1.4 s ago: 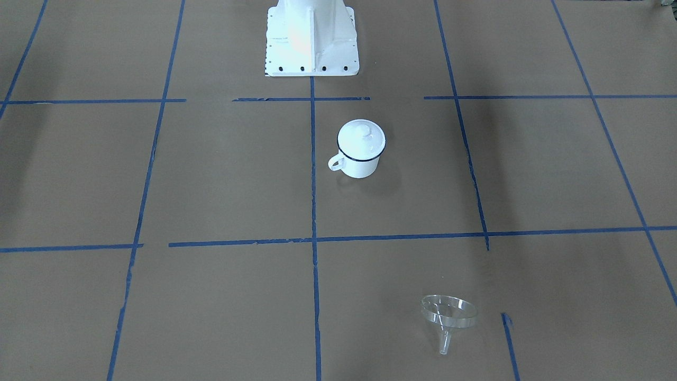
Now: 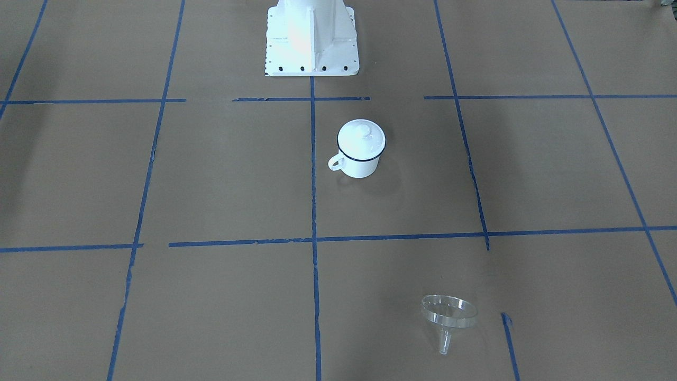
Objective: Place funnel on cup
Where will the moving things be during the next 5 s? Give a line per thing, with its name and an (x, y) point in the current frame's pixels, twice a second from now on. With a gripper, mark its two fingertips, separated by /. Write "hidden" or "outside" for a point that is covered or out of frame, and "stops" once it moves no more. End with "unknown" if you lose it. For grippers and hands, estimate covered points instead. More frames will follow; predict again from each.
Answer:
white round lid: (361, 138) (361, 138) (361, 138) (361, 138) (361, 138) (361, 138) (361, 138) (371, 133) (391, 124) (408, 122) (420, 138)
robot's left gripper: outside (606, 165)/(559, 148) (446, 150)/(404, 145) (398, 143)/(358, 148) (387, 137)/(349, 143) (383, 134)/(347, 140) (380, 133)/(347, 138) (371, 137)/(356, 139) (377, 126)/(362, 128) (436, 110)/(420, 110) (455, 142)/(441, 142)

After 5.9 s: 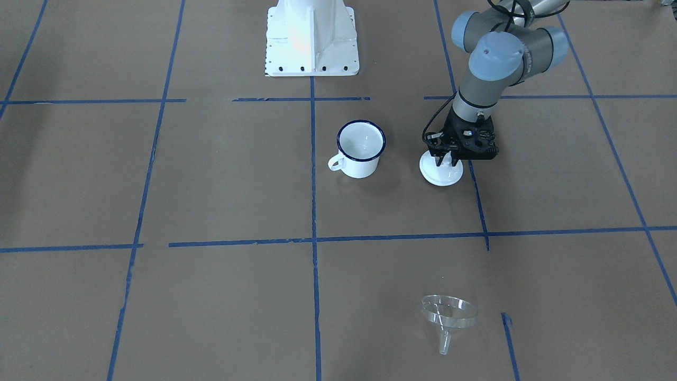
clear plastic funnel: (449, 317) (449, 317) (449, 317) (449, 317) (449, 317) (449, 317) (449, 317) (449, 317) (449, 319) (441, 312) (410, 274)
robot's left gripper: (452, 165)/(438, 165) (455, 163)/(431, 163) (450, 165)/(417, 171) (443, 208)/(430, 223) (441, 268)/(445, 292) (447, 294)/(456, 320) (448, 308)/(455, 329) (455, 322)/(457, 328) (458, 324)/(460, 329) (455, 328)/(456, 329) (412, 275)/(412, 276)

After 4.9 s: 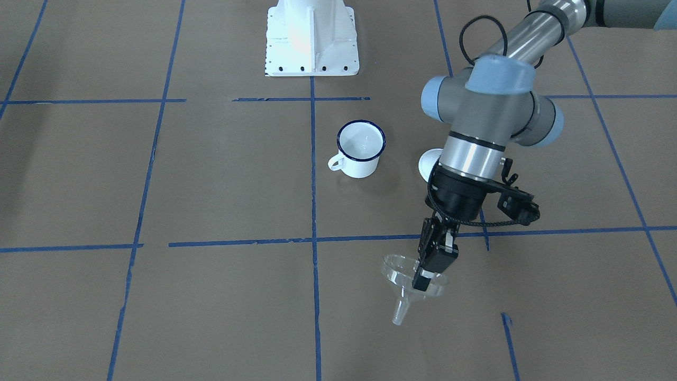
clear plastic funnel: (411, 283) (402, 221) (393, 159) (383, 110) (372, 124) (366, 132) (365, 134) stops
robot's left gripper: (420, 289)/(420, 290) (385, 175)/(385, 175) (365, 116)/(364, 117) (359, 121)/(358, 122) (351, 138)/(350, 138) (346, 146)/(345, 147) (346, 150)/(345, 151) (347, 150)/(346, 151) (353, 140)/(334, 150) (425, 133)/(382, 139) (611, 147)/(559, 142)

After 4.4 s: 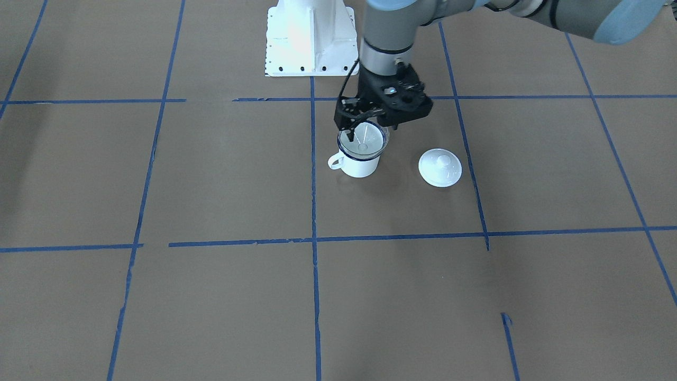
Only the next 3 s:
robot's left gripper: (393, 130)/(353, 140) (555, 145)/(505, 143) outside outside outside stops

